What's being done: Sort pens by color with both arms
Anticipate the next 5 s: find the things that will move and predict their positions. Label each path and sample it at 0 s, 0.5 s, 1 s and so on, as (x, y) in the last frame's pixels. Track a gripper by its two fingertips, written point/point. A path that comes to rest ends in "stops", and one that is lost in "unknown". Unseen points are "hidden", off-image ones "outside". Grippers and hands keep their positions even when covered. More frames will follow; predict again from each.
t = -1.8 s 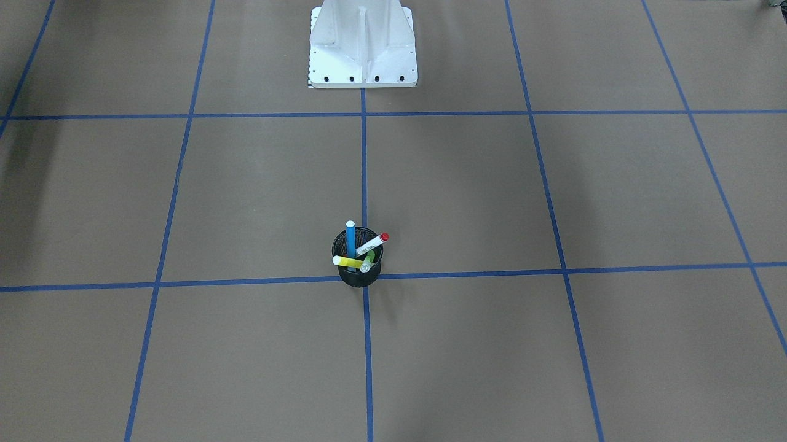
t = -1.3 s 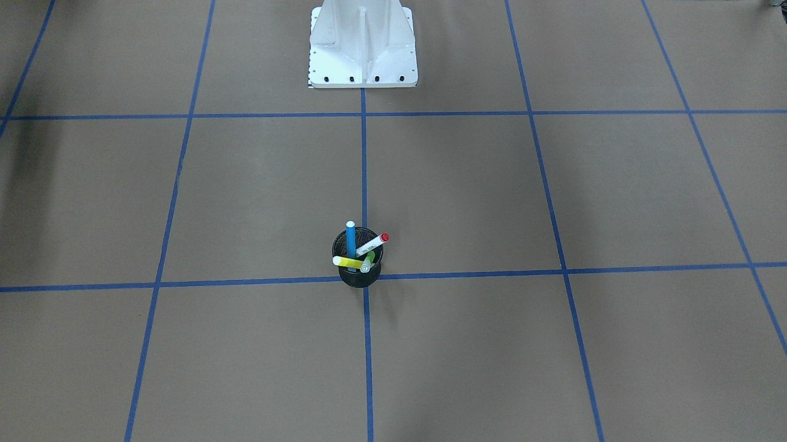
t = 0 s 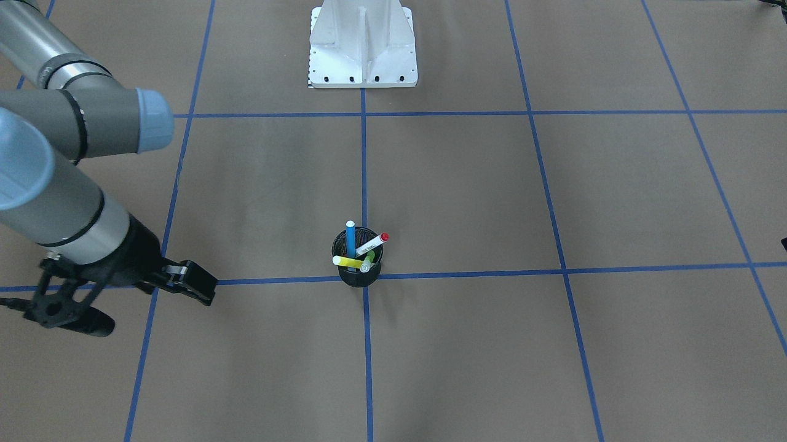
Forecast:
robot's left gripper: outside outside/(769, 244) outside/(757, 248) (770, 243)/(717, 255) (744, 241)/(691, 254) (727, 238)/(674, 252) (667, 236)/(615, 250) (643, 234)/(590, 248) (627, 232)/(575, 247) (611, 232)/(559, 248) (586, 241)/(538, 257)
robot's right gripper: (206, 299)/(153, 291) (288, 280)/(243, 258) (348, 227)/(301, 213) (360, 208)/(315, 204) (351, 216)/(312, 210) (359, 217)/(321, 212) (361, 234)/(329, 231) (361, 234)/(333, 231) (359, 231)/(338, 229) stops

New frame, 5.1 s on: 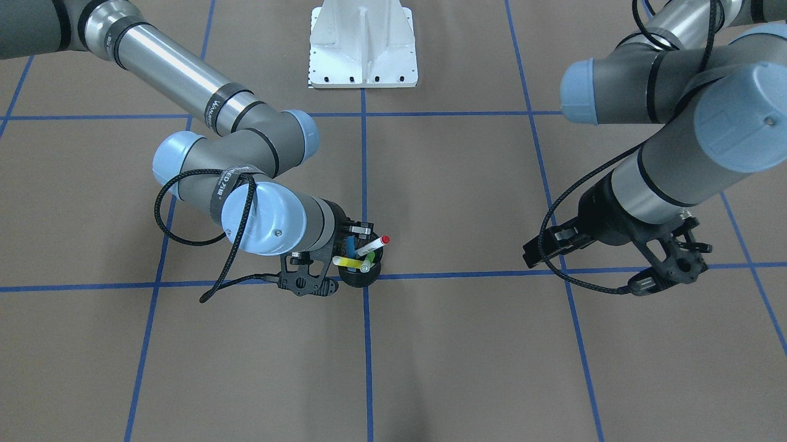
blue pen: (352, 247) (351, 248) (350, 249) (345, 250) (317, 257) (289, 264) (254, 312) (250, 336) (282, 327) (315, 316) (348, 298)
robot's left gripper: (578, 244)/(530, 261) (526, 258)/(485, 274) (470, 252)/(432, 265) (426, 235)/(389, 246) (403, 229)/(370, 238) (400, 242)/(372, 250) (395, 244)/(370, 251) (384, 244)/(365, 249) (386, 246)/(369, 251) (385, 248)/(373, 251) (384, 249)/(376, 251)
robot's right gripper: (357, 227)/(344, 225) (358, 226)/(349, 225) (360, 220)/(351, 218) (350, 212)/(341, 209) (331, 209)/(322, 205) (290, 230)/(281, 226) (240, 288)/(230, 287) (234, 331)/(224, 331) (282, 316)/(272, 317) (293, 311)/(274, 313) (290, 310)/(242, 314)

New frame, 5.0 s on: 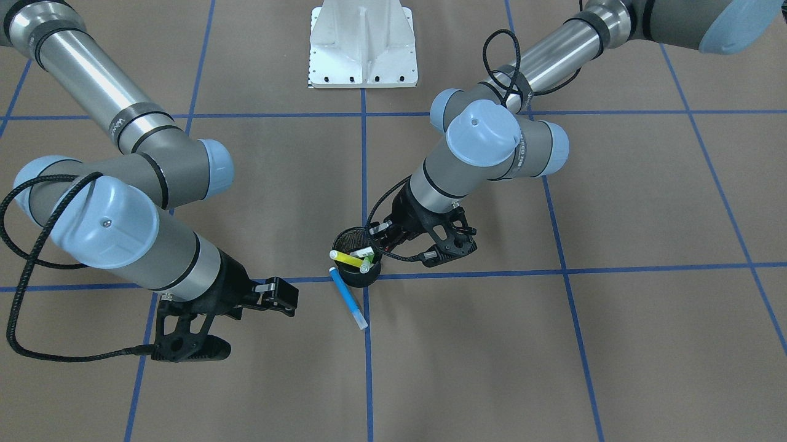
red and white marker: (366, 250) (373, 246) (379, 242) (405, 286) (423, 327) (407, 320) (396, 317) (389, 316) stops
robot's left gripper: (384, 249)/(376, 251) (392, 246)/(384, 248) (405, 234)/(396, 236) (451, 287)/(441, 290) (424, 296)/(413, 299) (404, 286)/(394, 288) (406, 301)/(396, 304) (401, 312)/(391, 315) (404, 299)/(358, 312) (403, 279)/(343, 288) (480, 238)/(420, 245)
robot's right gripper: (292, 310)/(245, 314) (246, 309)/(201, 309) (216, 306)/(173, 298) (200, 304)/(158, 286) (198, 300)/(158, 281) (200, 299)/(159, 281) (201, 299)/(161, 281) (201, 300)/(161, 281) (201, 300)/(160, 282) (212, 292)/(172, 273) (259, 288)/(215, 272)

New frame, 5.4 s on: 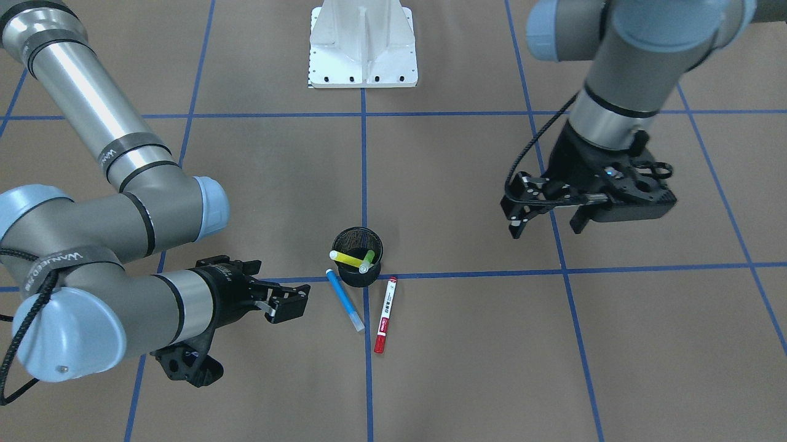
yellow pen: (350, 260) (350, 260) (350, 260) hidden hidden hidden hidden hidden hidden (359, 246) (363, 246)
robot's left gripper: (568, 231)/(511, 235) (664, 226)/(609, 223) (737, 220)/(681, 214) outside/(740, 220) outside/(761, 219) outside/(768, 218) stops
robot's right gripper: (306, 288)/(262, 267) (351, 274)/(307, 247) (375, 266)/(338, 251) (379, 263)/(348, 251) (378, 263)/(352, 254) (377, 271)/(352, 263) (376, 268)/(354, 261) (371, 267)/(356, 262) (369, 264)/(358, 260) (361, 261)/(352, 258) (348, 263)/(340, 260)

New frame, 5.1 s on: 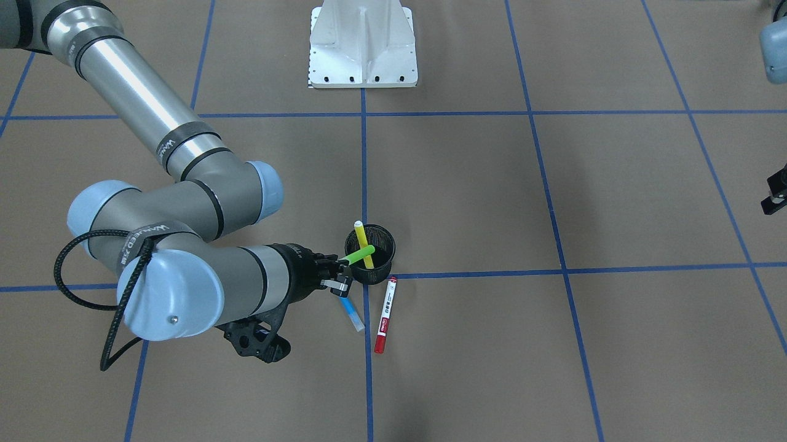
green pen: (355, 257) (347, 268) (363, 278) (380, 280) (395, 273) (410, 266) (424, 282) (438, 312) (451, 327) (465, 332) (470, 334)
robot's left gripper: outside/(767, 210) outside/(762, 205) (743, 205)/(684, 212) (703, 212)/(644, 214) (720, 218)/(658, 216) (722, 219)/(661, 217) (722, 219)/(661, 218) (713, 219)/(653, 220) (634, 220)/(580, 229) (524, 218)/(476, 230) (428, 237)/(379, 251)
robot's right gripper: (346, 265)/(337, 261) (331, 278)/(322, 274) (346, 288)/(336, 287) (392, 283)/(382, 284) (420, 282)/(410, 284) (415, 265)/(406, 266) (417, 264)/(404, 265) (428, 269)/(392, 273) (397, 284)/(348, 286) (237, 323)/(194, 312) (94, 339)/(56, 329)

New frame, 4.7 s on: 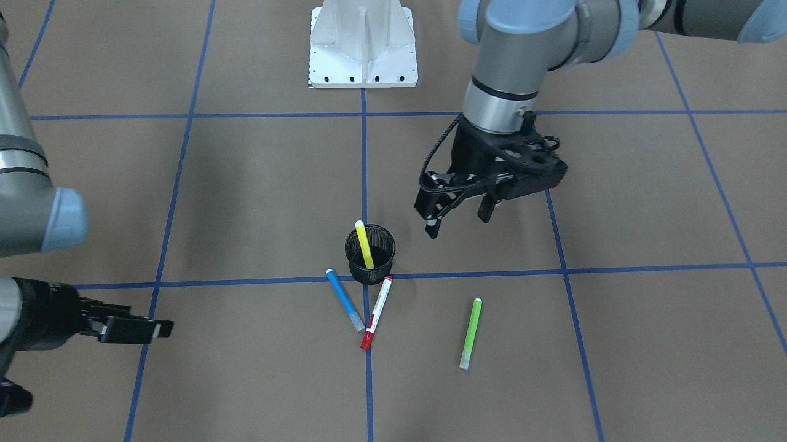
robot's left gripper: (484, 221)/(436, 234) (404, 245)/(354, 260) (381, 246)/(341, 257) (381, 233)/(343, 242) (388, 215)/(352, 223) (381, 211)/(348, 219) (374, 213)/(341, 222) (374, 219)/(342, 228) (375, 224)/(348, 231) (375, 227)/(354, 233) (370, 230)/(360, 233)
robot's right gripper: (178, 328)/(139, 315) (62, 343)/(22, 336) (13, 330)/outside outside outside outside outside outside stops

